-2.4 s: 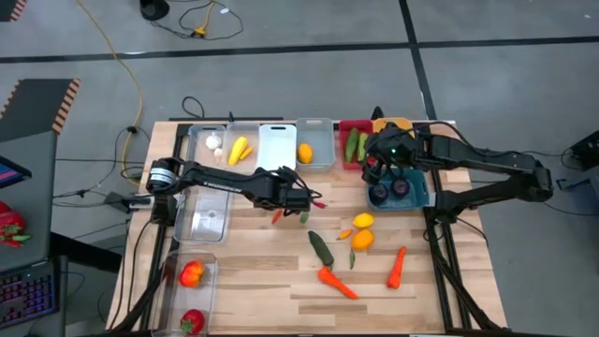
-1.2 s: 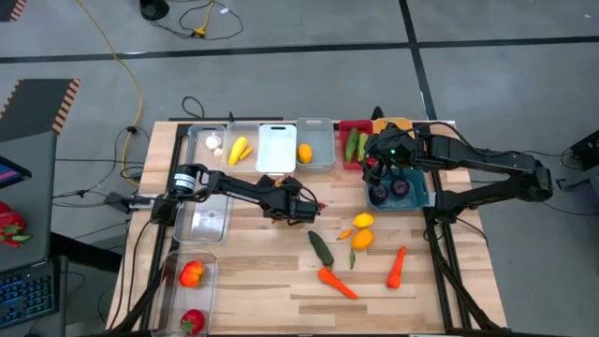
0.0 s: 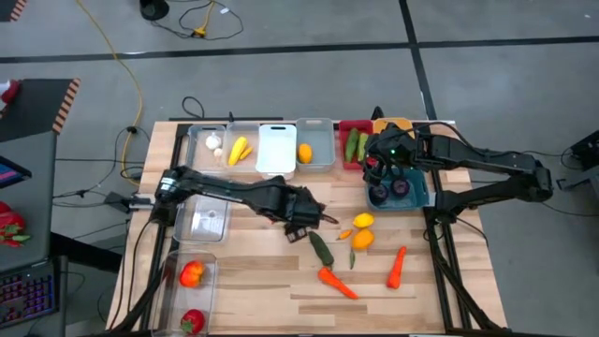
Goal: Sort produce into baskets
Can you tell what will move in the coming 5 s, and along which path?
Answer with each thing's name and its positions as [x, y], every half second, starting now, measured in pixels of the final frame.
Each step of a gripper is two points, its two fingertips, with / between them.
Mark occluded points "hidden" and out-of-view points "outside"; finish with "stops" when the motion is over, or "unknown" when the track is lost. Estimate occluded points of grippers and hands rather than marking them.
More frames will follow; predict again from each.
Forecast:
robot's left gripper: [288, 200]/[295, 217] [263, 247]/[269, 268] [229, 293]/[239, 313] [182, 320]/[199, 335] [173, 319]/[191, 332] [173, 316]/[193, 333] [175, 315]/[196, 331] [211, 279]/[228, 298] [246, 227]/[259, 252] [273, 205]/[279, 231] [291, 216]/[291, 239]
robot's right gripper: [356, 163]/[367, 143] [358, 164]/[368, 144] [358, 164]/[368, 144] [357, 164]/[368, 144] [357, 164]/[368, 144] [357, 164]/[368, 144] [357, 164]/[368, 144] [355, 177]/[362, 156] [363, 212]/[361, 189] [367, 249]/[360, 226] [365, 256]/[359, 233]

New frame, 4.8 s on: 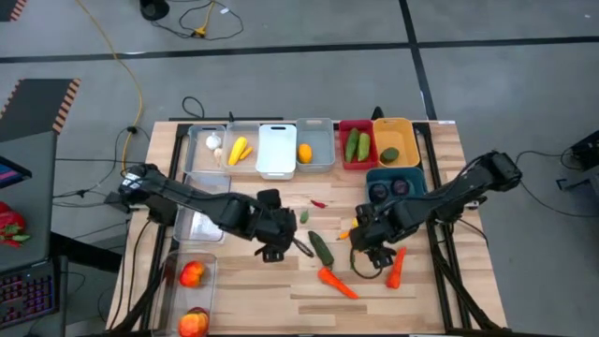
robot's left gripper: [285, 212]/[287, 237] [291, 212]/[292, 235] [293, 213]/[293, 236] [284, 201]/[285, 225] [263, 184]/[266, 209] [251, 186]/[255, 209] [261, 192]/[264, 214] stops
robot's right gripper: [365, 253]/[359, 230] [364, 253]/[358, 232] [368, 249]/[363, 232] [359, 249]/[354, 232] [323, 216]/[320, 198] [301, 166]/[304, 149] [308, 144]/[316, 129] [307, 143]/[316, 128] [306, 145]/[314, 131] [302, 152]/[311, 136] [308, 154]/[317, 134]

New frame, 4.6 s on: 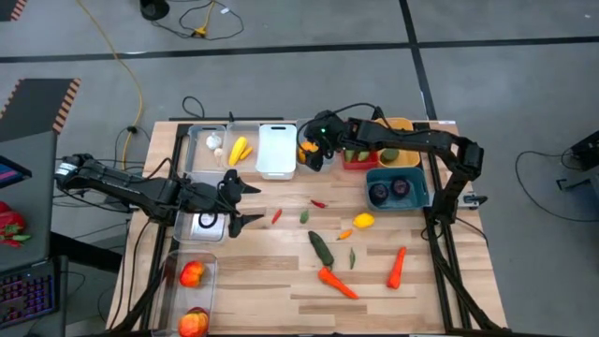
robot's right gripper: [302, 153]/[312, 134] [312, 158]/[320, 137] [337, 191]/[342, 167] [361, 224]/[359, 199] [362, 233]/[357, 210] [368, 229]/[363, 209] [367, 225]/[364, 213] [341, 212]/[337, 198] [314, 169]/[314, 155] [316, 151]/[319, 138] [315, 147]/[320, 133]

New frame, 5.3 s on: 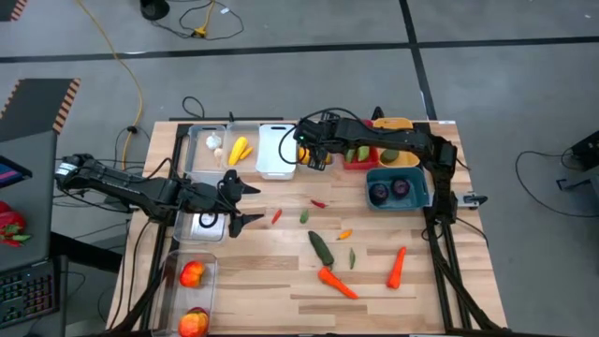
large dark green pepper: [321, 248] [321, 248] [321, 248] [321, 248] [321, 248] [321, 248] [321, 249] [321, 249] [318, 232] [315, 214] [293, 157]
robot's left gripper: [261, 192]/[264, 215] [261, 192]/[264, 215] [260, 186]/[266, 206] [285, 195]/[287, 219] [319, 222]/[313, 246] [322, 235]/[312, 255] [322, 233]/[314, 251] [318, 237]/[313, 248] [314, 240]/[312, 245] [307, 213]/[305, 218] [282, 160]/[283, 165]
robot's right gripper: [315, 147]/[320, 133] [315, 148]/[321, 131] [319, 146]/[326, 127] [331, 160]/[338, 138] [348, 185]/[356, 164] [356, 213]/[364, 193] [357, 228]/[365, 208] stops

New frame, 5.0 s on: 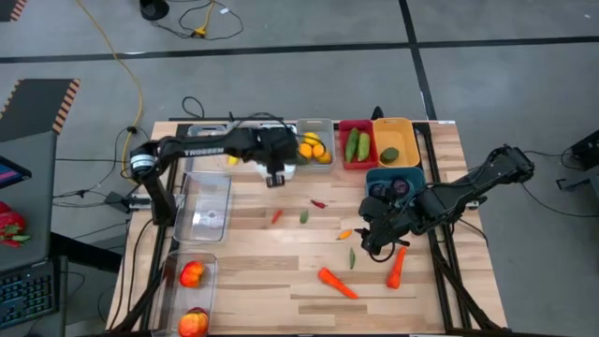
large dark green pepper: [293, 157] [280, 143] [277, 147] stops
robot's left gripper: [282, 160]/[283, 165] [269, 144]/[270, 148] [266, 136]/[269, 147] [267, 137]/[270, 149] [267, 138]/[271, 150] [267, 138]/[271, 150] [267, 138]/[271, 150] [267, 138]/[271, 150] [262, 129]/[264, 141] [248, 134]/[253, 147] [256, 166]/[259, 180]
robot's right gripper: [355, 231]/[362, 211] [355, 231]/[362, 211] [355, 231]/[362, 211] [351, 242]/[358, 222] [349, 253]/[362, 238] [349, 260]/[361, 247] [354, 259]/[359, 253] [354, 257]/[356, 255] [321, 222]/[322, 219] [287, 170]/[288, 167] [284, 150]/[287, 147]

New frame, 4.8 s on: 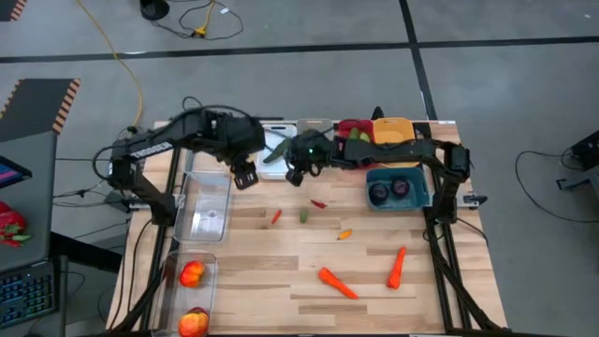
robot's left gripper: [248, 153]/[253, 166] [271, 185]/[274, 198] [274, 201]/[279, 212] [276, 205]/[281, 216] [276, 208]/[281, 218] [276, 210]/[279, 216] [277, 214]/[279, 216] [287, 190]/[288, 193] [283, 154]/[284, 156] [278, 143]/[281, 151] [277, 142]/[282, 152]
robot's right gripper: [285, 159]/[286, 156] [283, 148]/[288, 140] [307, 132]/[313, 123] [328, 138]/[332, 127] [322, 158]/[325, 146] [321, 188]/[323, 176] [328, 209]/[328, 198] [333, 220]/[333, 209] [338, 223]/[337, 213] [340, 227]/[339, 213] [347, 237]/[346, 222]

